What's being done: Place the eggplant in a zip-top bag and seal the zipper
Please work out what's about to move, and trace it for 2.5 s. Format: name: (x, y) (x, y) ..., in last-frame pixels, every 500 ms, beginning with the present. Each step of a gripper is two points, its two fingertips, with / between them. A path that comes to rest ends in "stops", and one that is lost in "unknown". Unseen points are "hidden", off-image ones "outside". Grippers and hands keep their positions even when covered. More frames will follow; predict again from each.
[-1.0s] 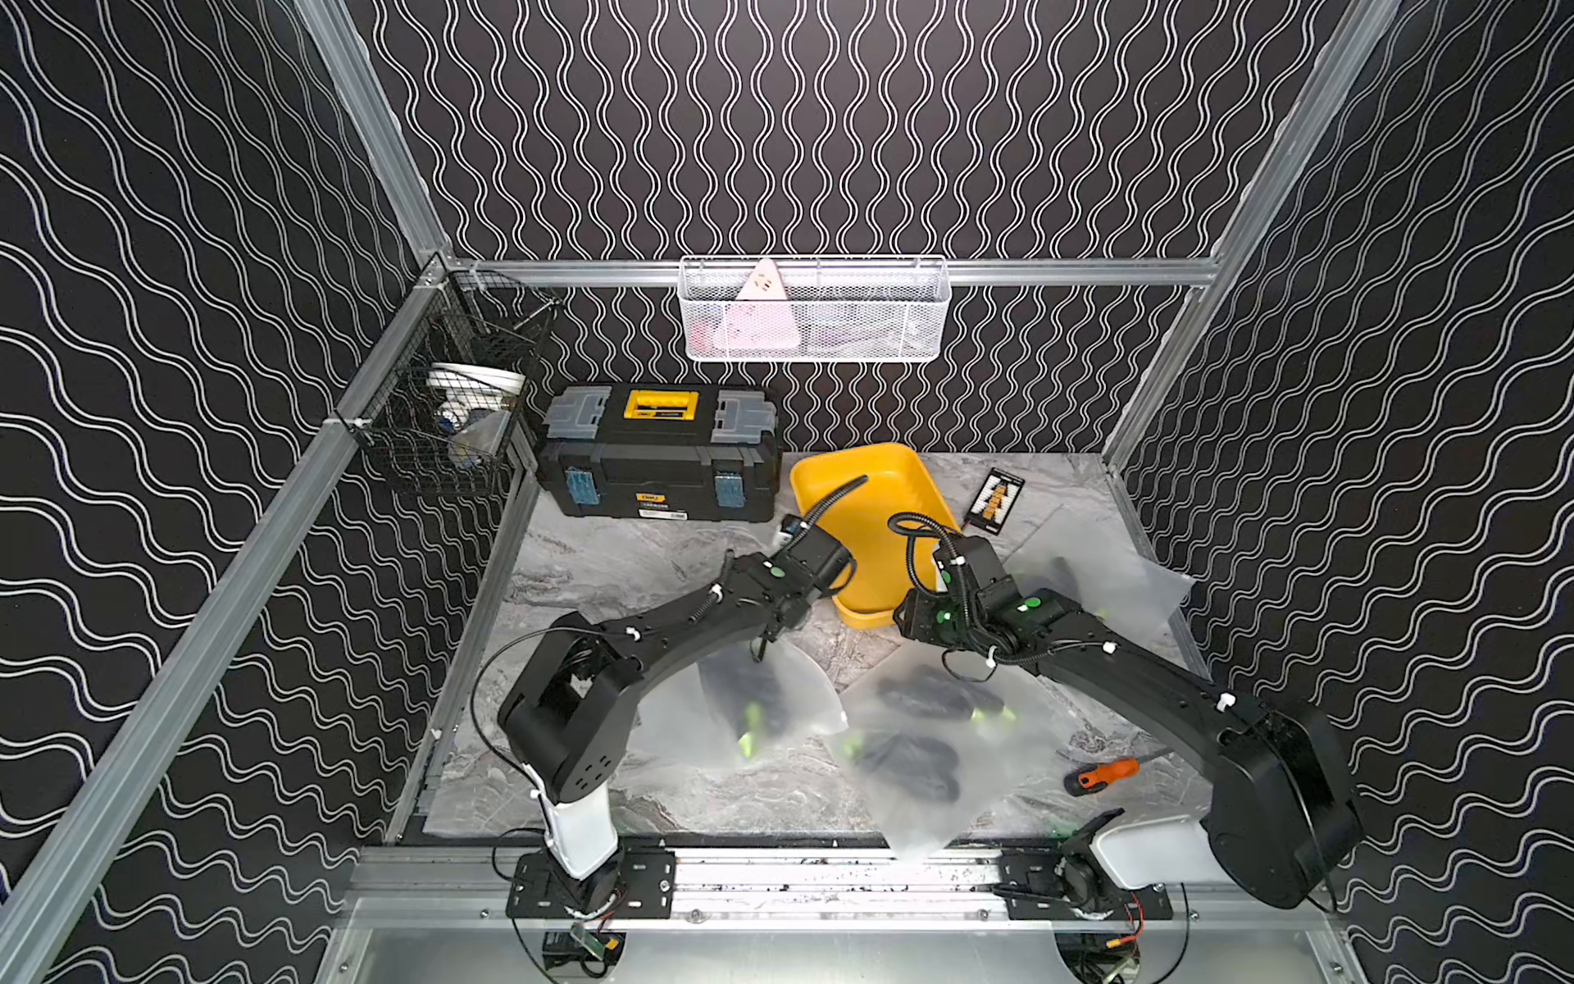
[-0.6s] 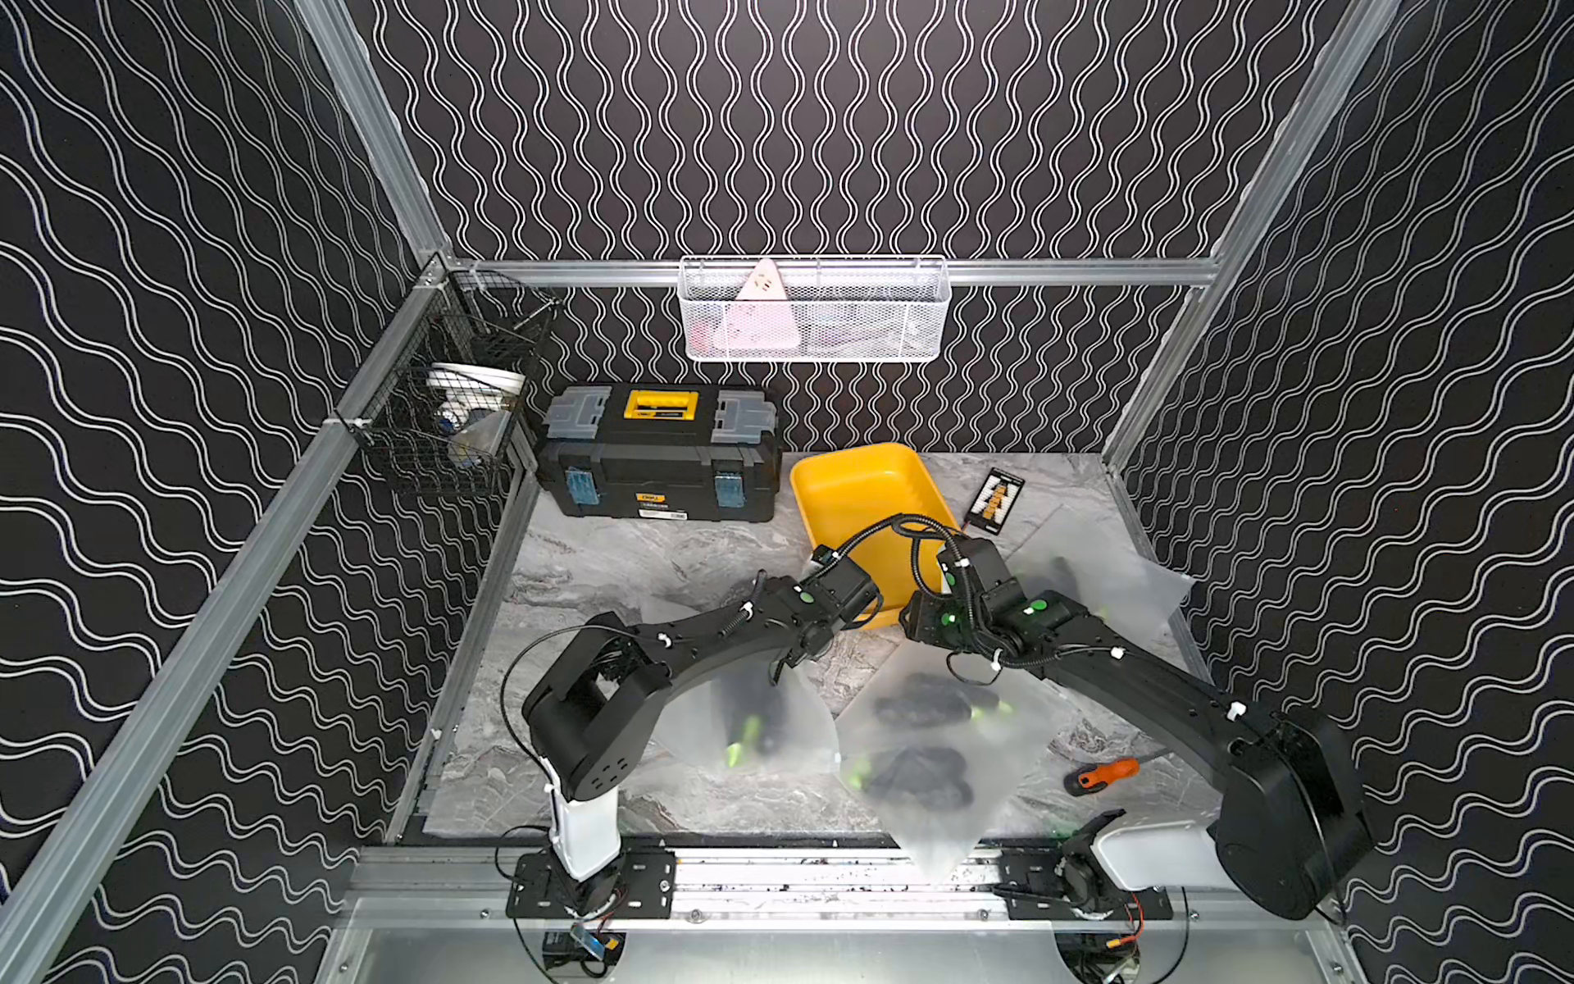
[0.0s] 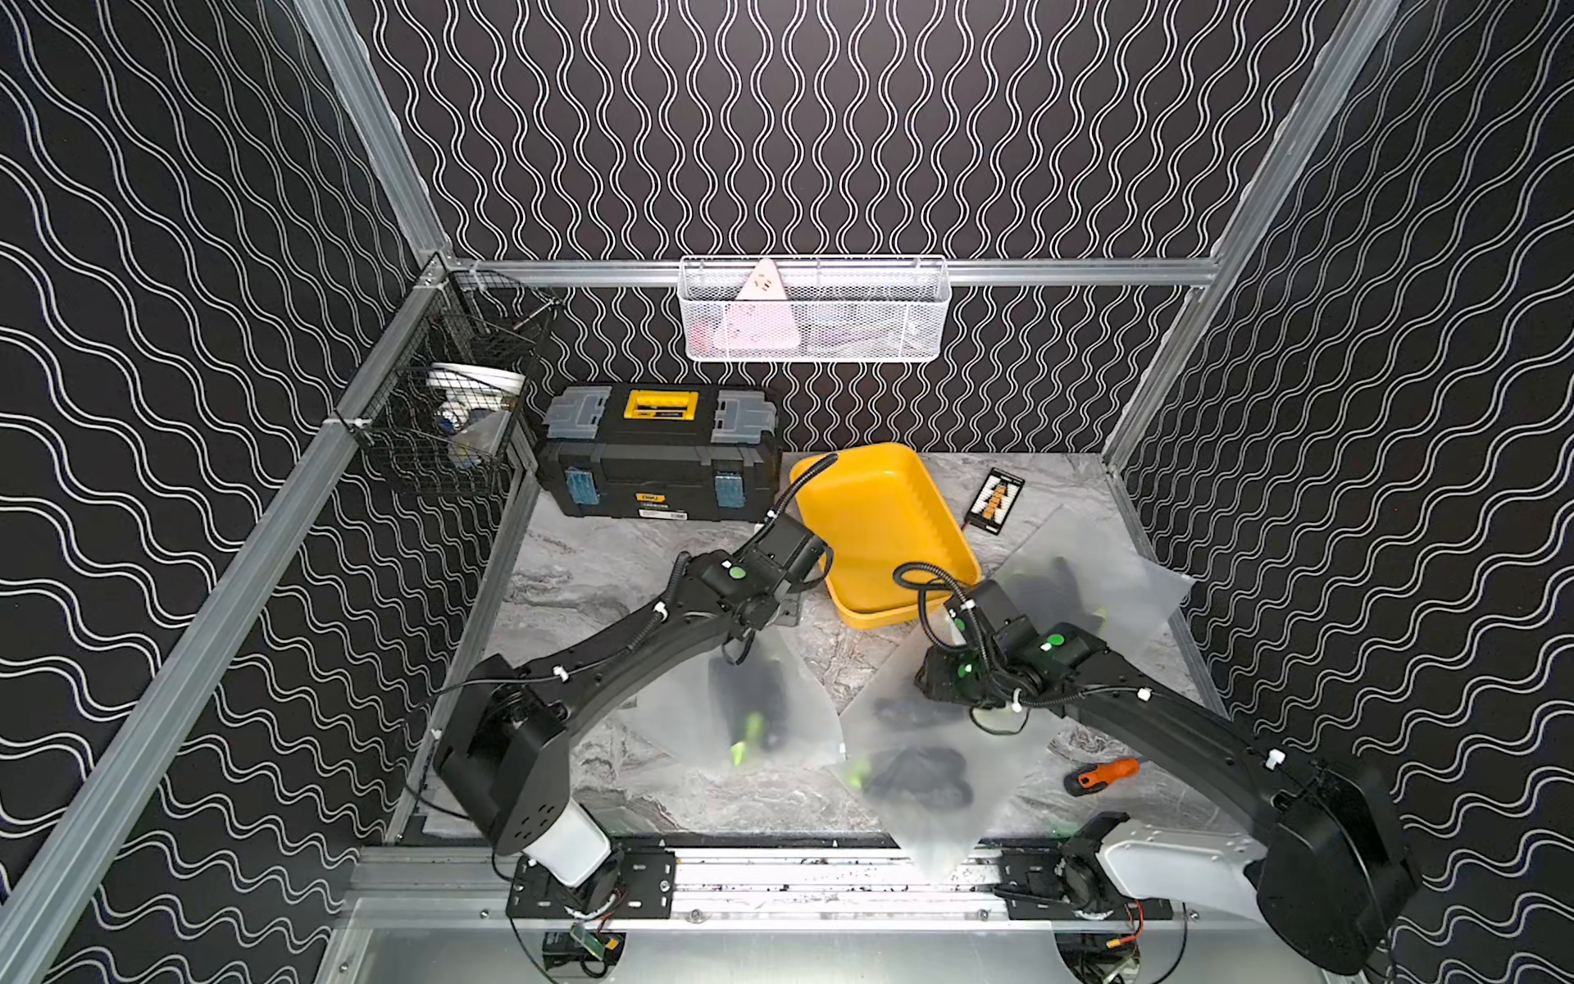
zip-top bag with one eggplant: (738, 706) (738, 703) (734, 685) (723, 676) stops
zip-top bag with several eggplants: (942, 748) (942, 744) (942, 718) (940, 701) stops
robot's left gripper: (739, 589)/(784, 596) (668, 668)/(714, 664) (645, 669)/(691, 661) (643, 661)/(689, 653) (624, 611)/(689, 596) (601, 612)/(662, 606)
robot's right gripper: (915, 684)/(941, 689) (876, 712)/(901, 720) (874, 657)/(897, 672) (905, 621)/(929, 636) (929, 601)/(988, 617) (1051, 585)/(1116, 608)

